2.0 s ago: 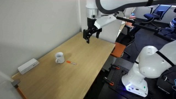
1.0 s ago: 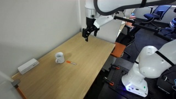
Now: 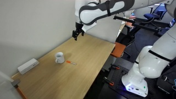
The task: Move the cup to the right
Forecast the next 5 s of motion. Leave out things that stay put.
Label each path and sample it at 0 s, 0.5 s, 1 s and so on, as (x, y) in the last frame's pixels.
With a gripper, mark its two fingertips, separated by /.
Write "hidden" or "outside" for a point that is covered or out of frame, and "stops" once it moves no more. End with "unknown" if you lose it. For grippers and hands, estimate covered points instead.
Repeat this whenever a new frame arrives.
gripper: (82, 36)/(76, 40) (76, 37)/(70, 42) (75, 38)/(69, 42) (73, 39)/(67, 43) (68, 42)/(61, 44) (67, 44)/(60, 46) (67, 46)/(60, 48) (67, 47)/(60, 50) (67, 49)/(60, 52) (67, 49)/(60, 52) (67, 51)/(61, 54)

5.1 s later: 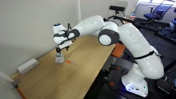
white mug: (60, 58) (60, 58) (60, 58) (60, 58) (60, 58) (62, 56) (63, 54) (65, 53) (67, 53) (70, 52) (74, 51)
gripper: (67, 51)/(61, 54) (66, 51)/(60, 55) (66, 53)/(61, 55) (63, 54)/(62, 54) (63, 54)/(62, 54) (64, 53)/(63, 53) (66, 51)/(65, 51) (68, 49)/(67, 49) (70, 49)/(70, 49) (73, 49)/(73, 49) (78, 48)/(77, 48)

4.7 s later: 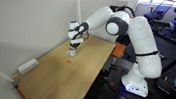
white mug: (72, 51) (76, 50) (80, 50) (83, 49) (86, 49) (89, 49) (91, 48) (93, 47) (94, 46) (95, 46) (96, 46)
gripper: (76, 49)/(75, 49) (80, 48)/(80, 48) (84, 47)/(84, 48) (87, 47)/(86, 47) (90, 48)/(89, 47) (93, 47)/(92, 47) (95, 46)/(95, 46) (97, 45)/(96, 45) (99, 45)/(98, 44) (99, 44)/(99, 44) (100, 44)/(98, 44)

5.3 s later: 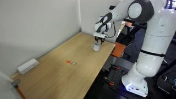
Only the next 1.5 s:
gripper: (101, 44)/(97, 43) (102, 43)/(97, 41) (100, 39)/(93, 38) (95, 36)/(88, 36)

